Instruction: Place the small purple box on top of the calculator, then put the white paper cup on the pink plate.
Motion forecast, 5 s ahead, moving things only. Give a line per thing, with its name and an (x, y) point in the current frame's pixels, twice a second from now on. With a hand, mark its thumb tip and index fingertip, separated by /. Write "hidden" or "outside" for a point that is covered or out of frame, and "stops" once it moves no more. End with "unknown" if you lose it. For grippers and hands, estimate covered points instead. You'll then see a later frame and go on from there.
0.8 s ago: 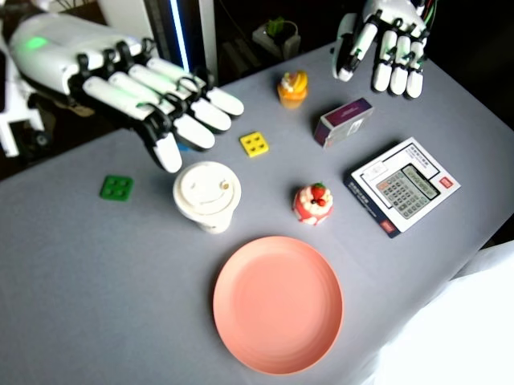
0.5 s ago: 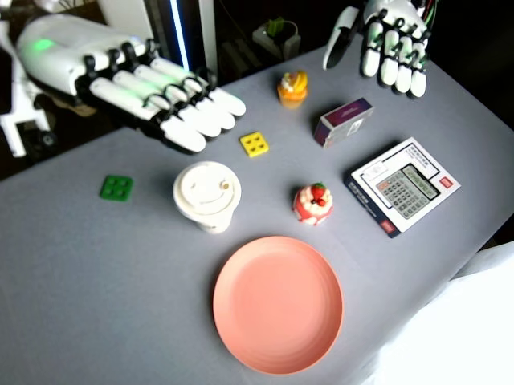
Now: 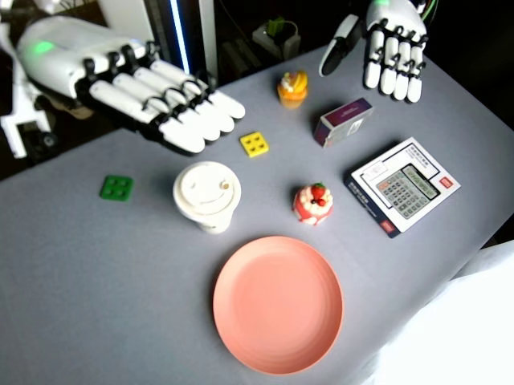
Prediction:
small purple box: (344, 123) (344, 123) (344, 123) (344, 117) (378, 109) (389, 130) (399, 151) (407, 168) stops
left robot hand: (195, 120)/(242, 113) (195, 122)/(243, 115) (194, 125)/(241, 119) (193, 126)/(240, 120) (194, 128)/(241, 121) (195, 126)/(242, 118) (196, 124)/(244, 115) (195, 128)/(245, 122) (199, 149)/(255, 173) (198, 169)/(258, 210) (196, 172)/(251, 202)
right robot hand: (322, 74)/(370, 87) (329, 93)/(366, 120) (328, 109)/(350, 142) (336, 107)/(344, 132) (364, 95)/(381, 126) (368, 106)/(412, 133) (372, 117)/(442, 141) (372, 118)/(464, 132) (368, 105)/(440, 102) (366, 97)/(427, 86) (369, 97)/(430, 91)

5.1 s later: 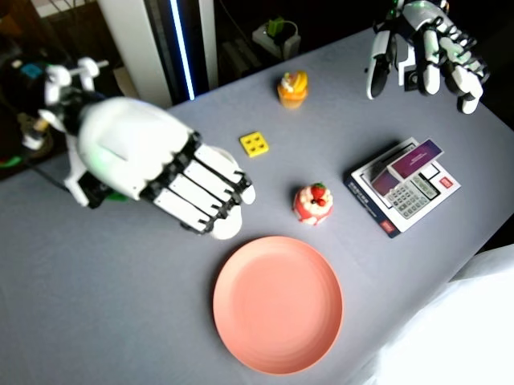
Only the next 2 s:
white paper cup: (210, 191) (271, 228) (276, 264) (279, 285) (279, 284)
left robot hand: (196, 172)/(250, 200) (255, 211)/(323, 249) (266, 234)/(334, 298) (277, 235)/(343, 313) (283, 217)/(348, 293)

